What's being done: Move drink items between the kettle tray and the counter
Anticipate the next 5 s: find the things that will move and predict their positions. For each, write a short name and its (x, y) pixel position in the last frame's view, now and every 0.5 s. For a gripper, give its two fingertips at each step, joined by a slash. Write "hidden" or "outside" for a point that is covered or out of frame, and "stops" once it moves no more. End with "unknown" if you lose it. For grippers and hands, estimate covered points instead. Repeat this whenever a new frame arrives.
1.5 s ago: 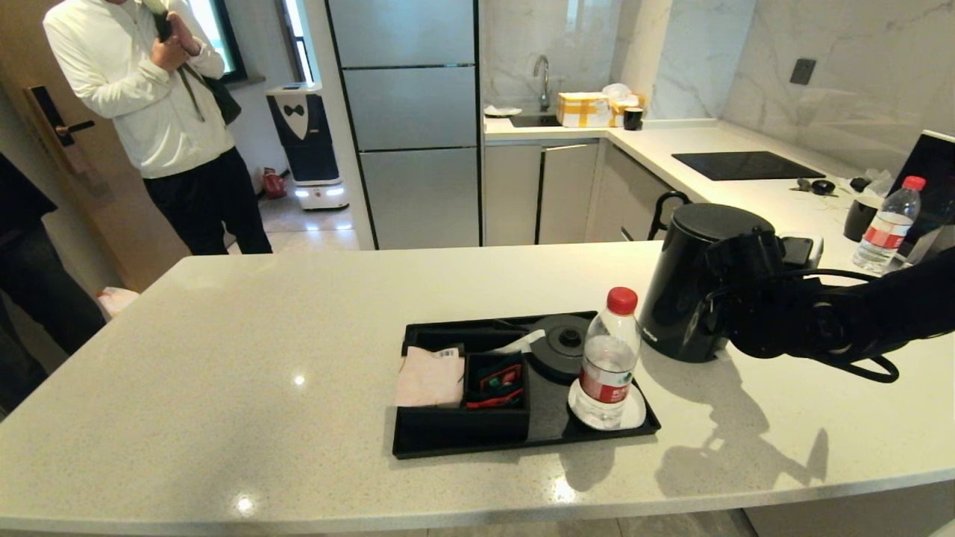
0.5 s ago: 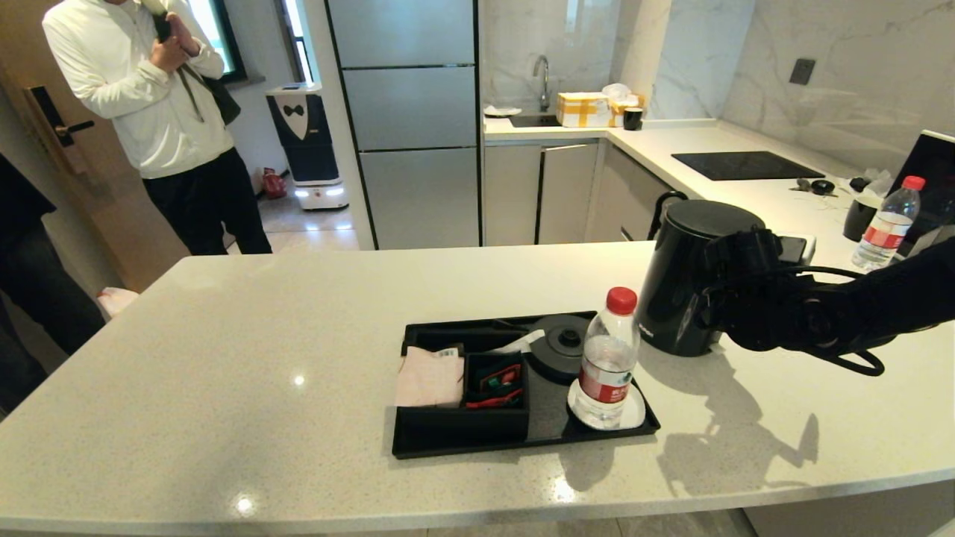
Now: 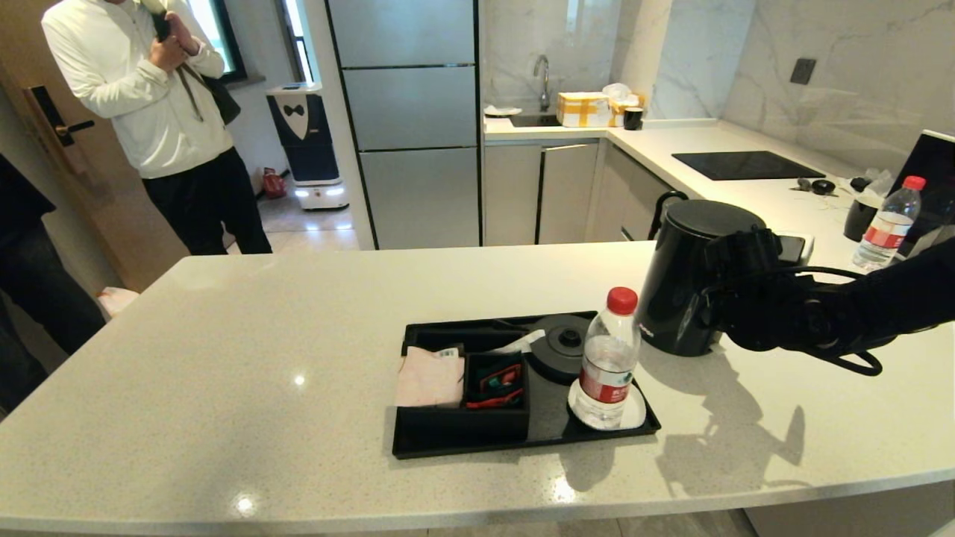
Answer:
black electric kettle: (695, 276) (693, 280) (691, 284) (688, 284) (700, 258) (687, 244) (668, 231) (644, 247) (620, 262) (603, 270) (587, 274)
robot's right gripper: (747, 304)/(812, 315) (766, 308)/(787, 311) (761, 306)/(781, 310) (756, 273)/(776, 278) (766, 259)/(786, 265) (743, 233)/(761, 238) (724, 218)/(741, 222) (693, 217)/(707, 219) (663, 227)/(677, 229) (637, 230)/(650, 231) (622, 237)/(636, 237)

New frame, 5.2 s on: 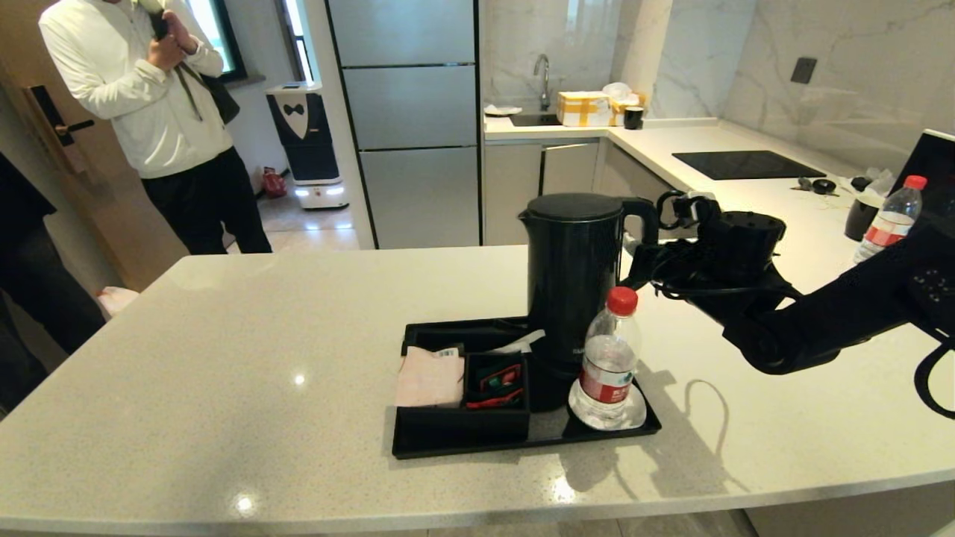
robot's right gripper: (622, 241)/(635, 240) (631, 242)/(643, 241) (632, 249)/(644, 247) (625, 254)/(637, 252) (622, 261)/(637, 259) (612, 262)/(651, 256) (610, 268)/(658, 261) (614, 267)/(667, 259) (633, 272)/(689, 267) (653, 264)/(714, 260) (774, 244)/(839, 245)

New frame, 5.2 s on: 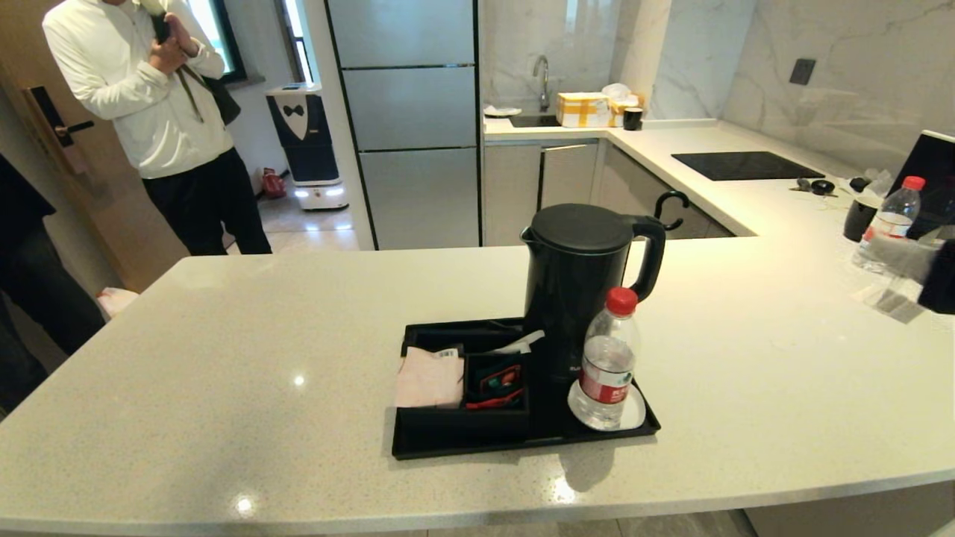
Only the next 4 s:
robot's right gripper: (853, 250)/(908, 253) outside outside outside outside stops

